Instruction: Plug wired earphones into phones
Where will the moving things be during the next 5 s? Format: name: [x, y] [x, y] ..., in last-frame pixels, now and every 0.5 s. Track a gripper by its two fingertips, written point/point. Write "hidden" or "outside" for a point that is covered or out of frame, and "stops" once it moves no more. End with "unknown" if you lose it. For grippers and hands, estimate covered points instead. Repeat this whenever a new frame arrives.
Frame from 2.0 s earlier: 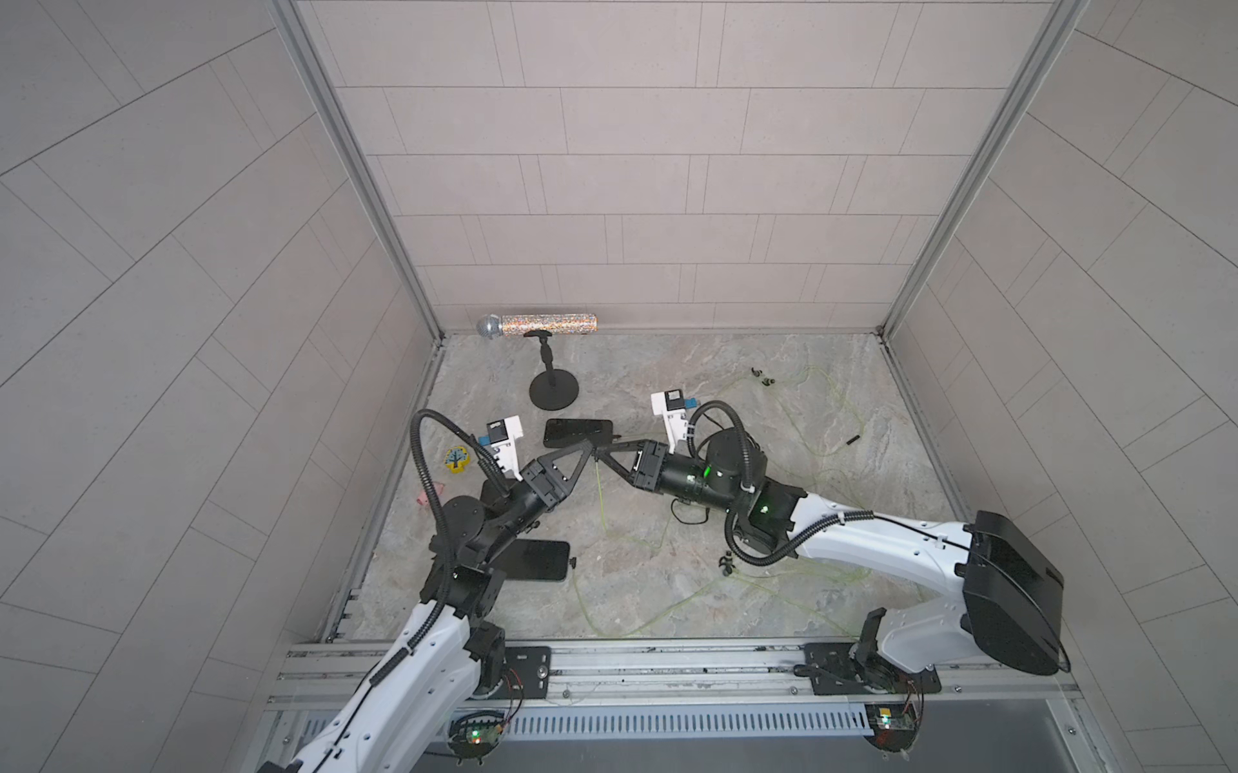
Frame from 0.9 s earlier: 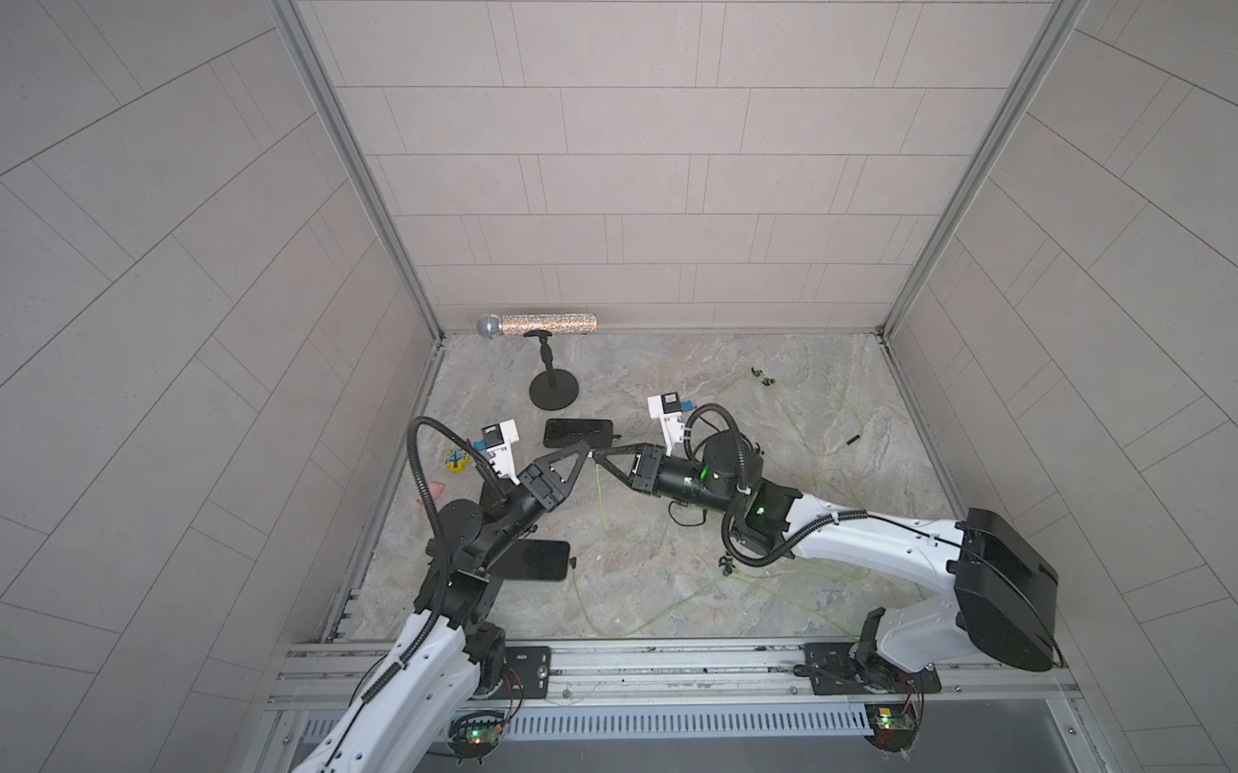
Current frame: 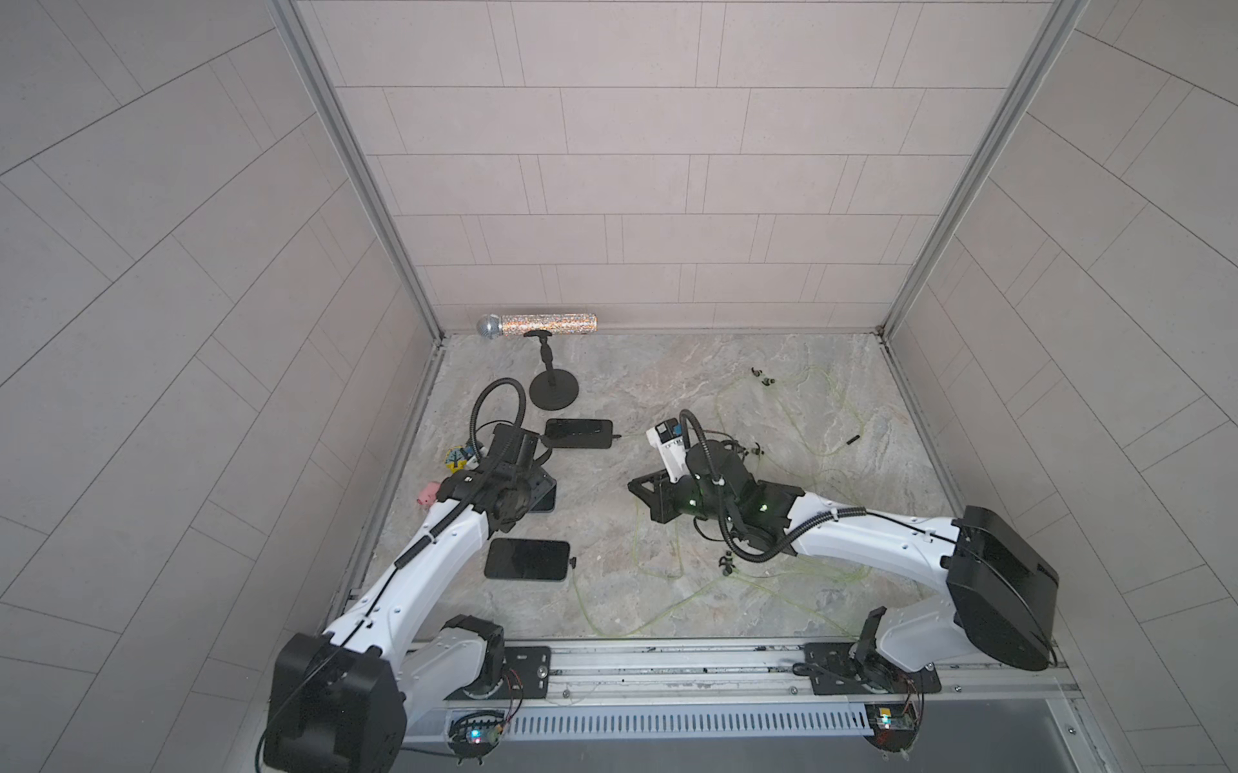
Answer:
black smartphone: [518, 495] [518, 495] [518, 495] [519, 495] [528, 498] [551, 502] [563, 494] stops
left gripper: [536, 479]/[538, 508] [515, 479]/[509, 515] [516, 479]/[511, 514] [517, 479]/[513, 512] [526, 480]/[520, 514] [547, 485]/[542, 520] [558, 476]/[552, 513] stops
right gripper: [629, 483]/[629, 487] [631, 508]/[630, 511] [631, 512]/[629, 516] [630, 518]/[628, 521] [628, 519]/[626, 523] [634, 502]/[632, 506] [628, 500]/[628, 504] [620, 493]/[620, 497] stops

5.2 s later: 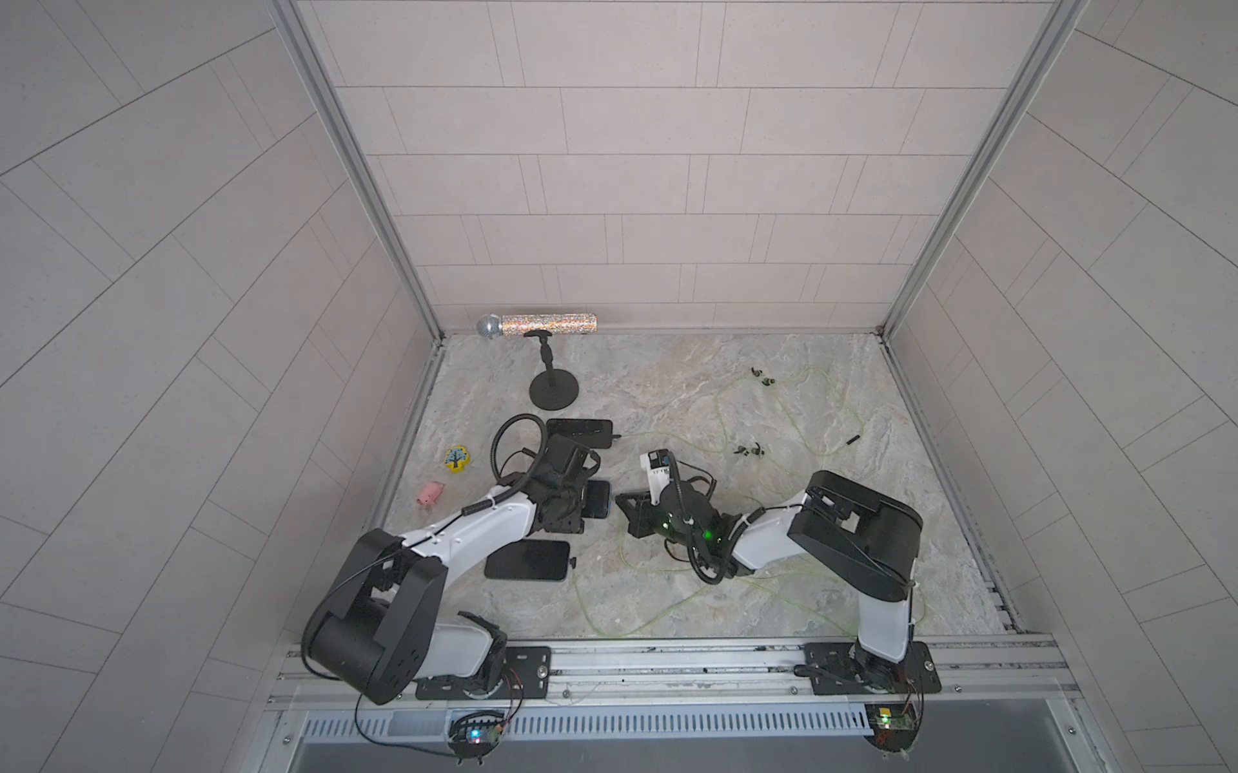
left gripper: [565, 479]/[561, 516] [565, 479]/[561, 516] [565, 479]/[561, 516] [565, 479]/[561, 516] [567, 476]/[563, 514] [570, 475]/[566, 514] [571, 474]/[567, 513] [567, 477]/[563, 515] [562, 481]/[559, 522] [557, 470]/[553, 514] [584, 448]/[575, 483]
right gripper: [615, 495]/[615, 499] [613, 497]/[613, 501] [611, 497]/[611, 501] [612, 496]/[612, 500] [613, 491]/[613, 495] [615, 491]/[615, 495] [616, 487]/[615, 493] [630, 477]/[627, 484] [650, 470]/[646, 475] [660, 465]/[655, 471] [687, 457]/[680, 463]

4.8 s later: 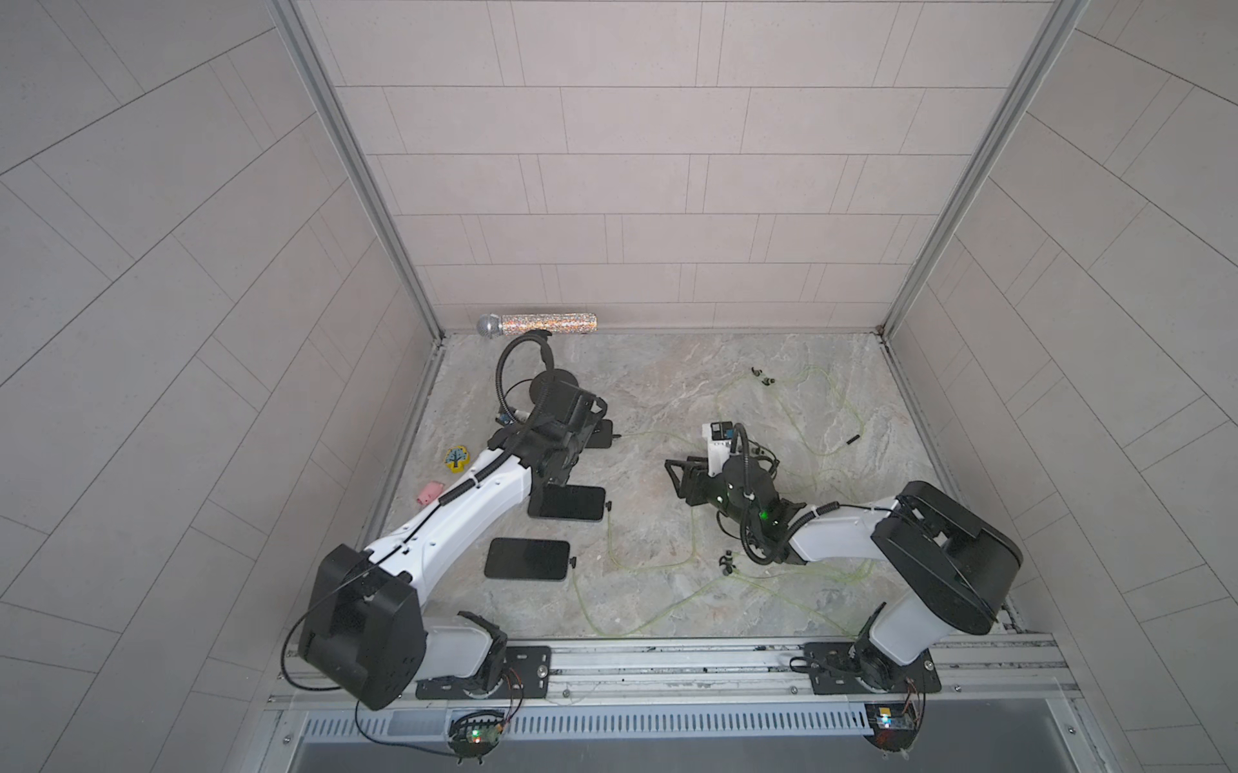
green wired earphones: [739, 412] [739, 412] [739, 412] [739, 412] [739, 412] [739, 412] [739, 412] [739, 416] [745, 427] [750, 439] [753, 447]
left gripper: [555, 452]/[549, 495] [607, 443]/[598, 471] [620, 436]/[613, 459] [617, 435]/[611, 453] [616, 435]/[611, 449] [614, 436]/[611, 444] [611, 437]/[609, 442] [617, 414]/[617, 419] [638, 406]/[640, 410] [664, 419]/[666, 423] [674, 424]/[674, 430]
right gripper: [671, 458]/[665, 464] [697, 457]/[689, 462] [705, 456]/[697, 460] [716, 451]/[707, 457] [718, 450]/[709, 456] [718, 450]/[708, 456] [714, 450]/[704, 456] [710, 446]/[700, 452] [704, 433]/[696, 441] [696, 433]/[688, 442] [694, 429]/[690, 441]

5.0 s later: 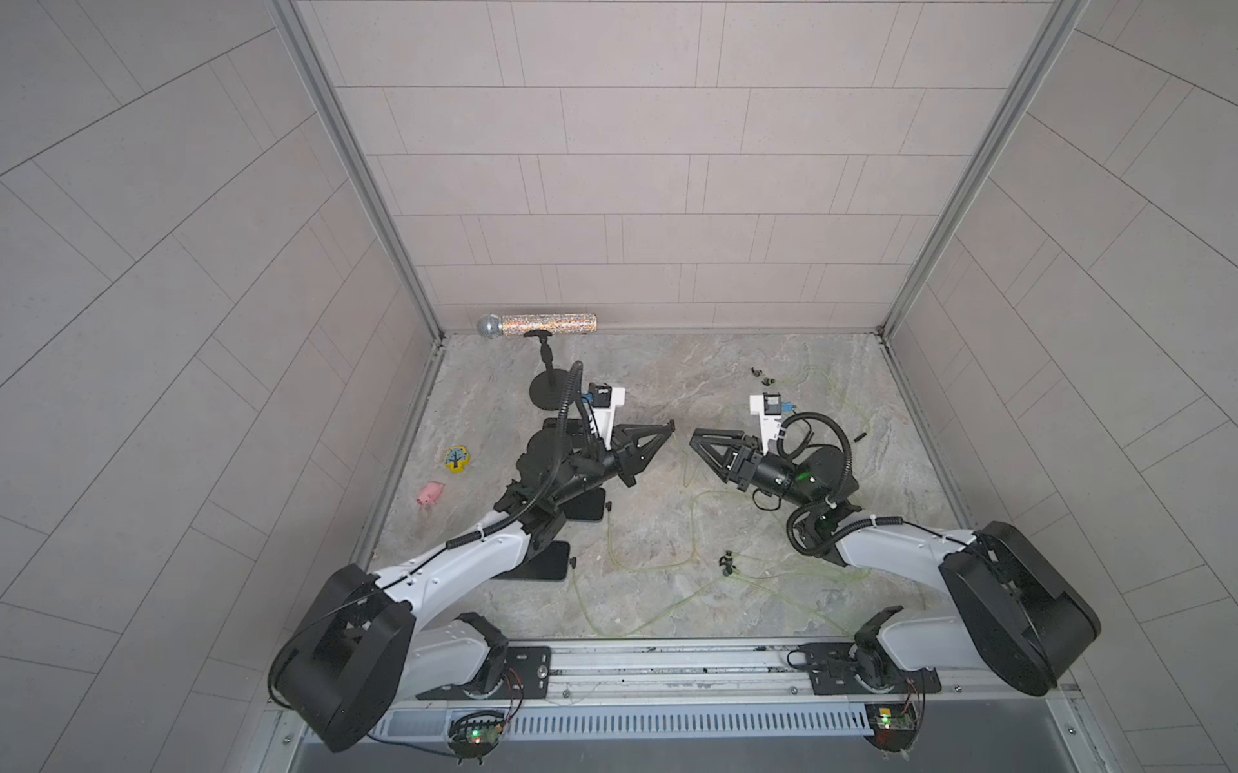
left gripper: [673, 423]/[673, 429] [681, 434]/[681, 439] [685, 439]/[685, 443] [684, 440]/[685, 445] [675, 437]/[677, 446] [638, 425]/[640, 437] [612, 406]/[607, 436] [582, 428]/[571, 463] [575, 422]/[567, 457] stops

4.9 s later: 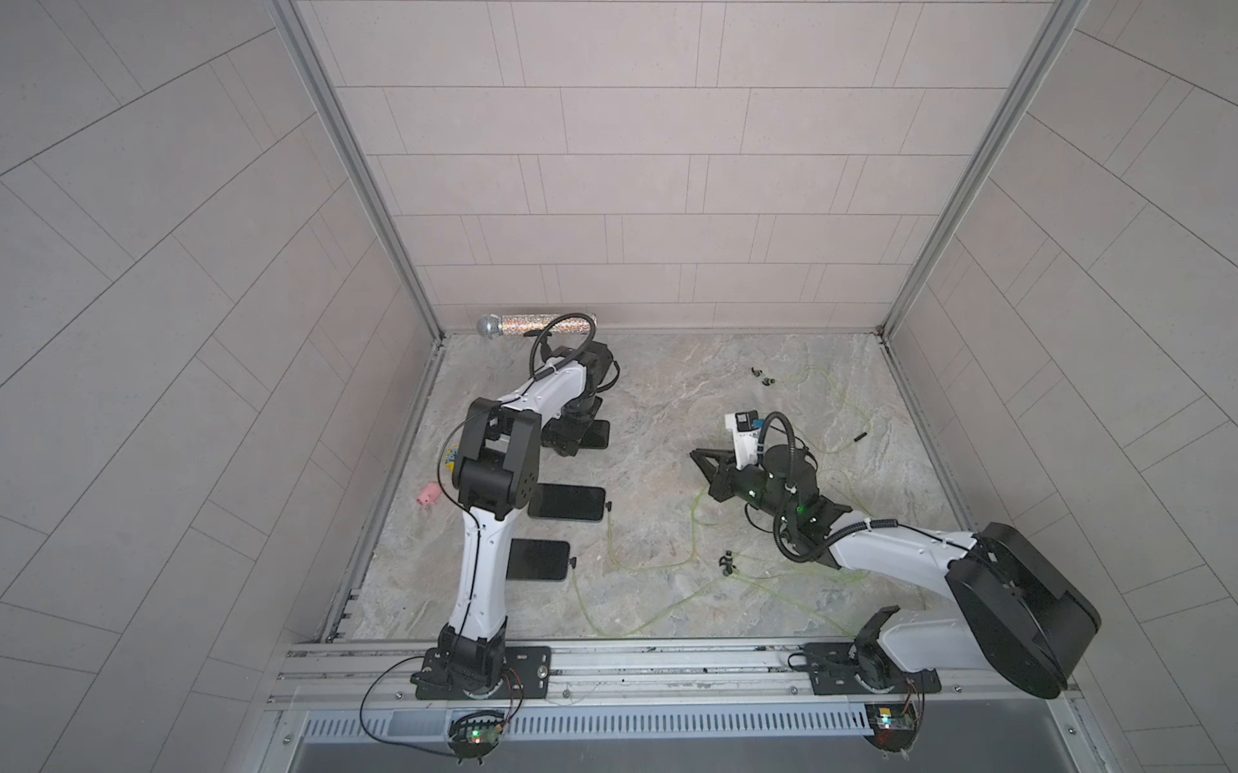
black smartphone: [576, 433] [576, 433] [576, 433] [577, 438] [578, 443] [580, 448] [580, 448] [586, 448] [597, 448] [611, 452] [620, 460]
left gripper: [569, 417]/[563, 454] [561, 417]/[557, 452] [561, 417]/[557, 450] [563, 421]/[559, 453] [565, 425]/[561, 456] [565, 431]/[561, 462] [566, 431]/[562, 462] [571, 431]/[567, 462] [579, 431]/[574, 464] [590, 432]/[584, 471] [599, 439]/[593, 482]
right gripper: [691, 452]/[691, 456] [691, 452]/[691, 456] [691, 452]/[691, 456] [691, 452]/[691, 456] [691, 452]/[691, 456] [691, 452]/[691, 456] [691, 451]/[691, 455] [679, 463]/[677, 467] [670, 472]/[668, 475] [674, 468]/[673, 472] [683, 462]/[681, 466]

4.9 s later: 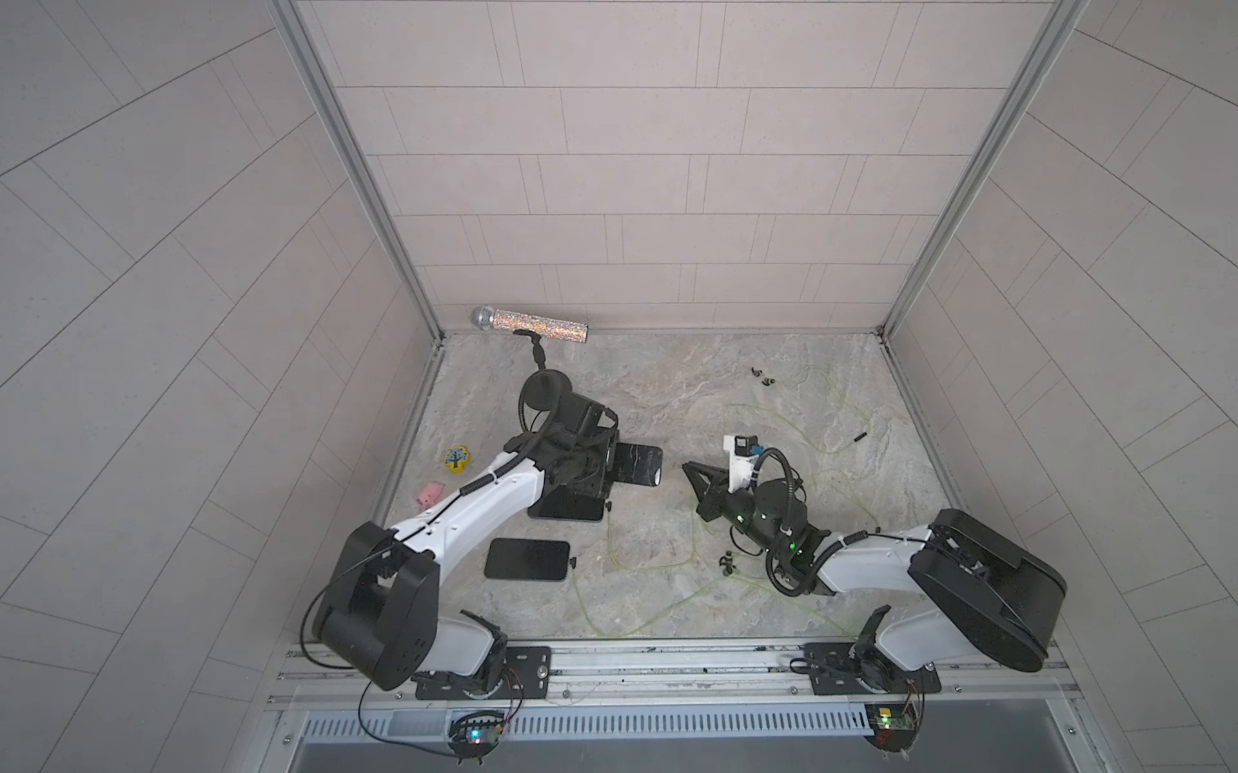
black smartphone: [619, 460] [627, 464] [631, 466] [630, 466] [627, 465] [624, 465] [621, 465] [614, 459] [606, 453] [596, 447] [592, 451]
left gripper: [598, 439]/[592, 481] [604, 444]/[601, 486] [607, 446]/[606, 489] [607, 446]/[606, 489] [606, 446]/[604, 488] [604, 445]/[602, 488] [602, 446]/[600, 488] [596, 441]/[593, 481] [589, 436]/[585, 474] [582, 429]/[578, 468] [571, 431]/[566, 472]
right gripper: [683, 462]/[681, 466] [683, 462]/[681, 466] [682, 462]/[680, 466] [680, 462]/[678, 466] [676, 461]/[674, 465] [671, 461]/[669, 465] [673, 463]/[668, 467] [699, 456]/[680, 463] [724, 450]/[691, 460] stops

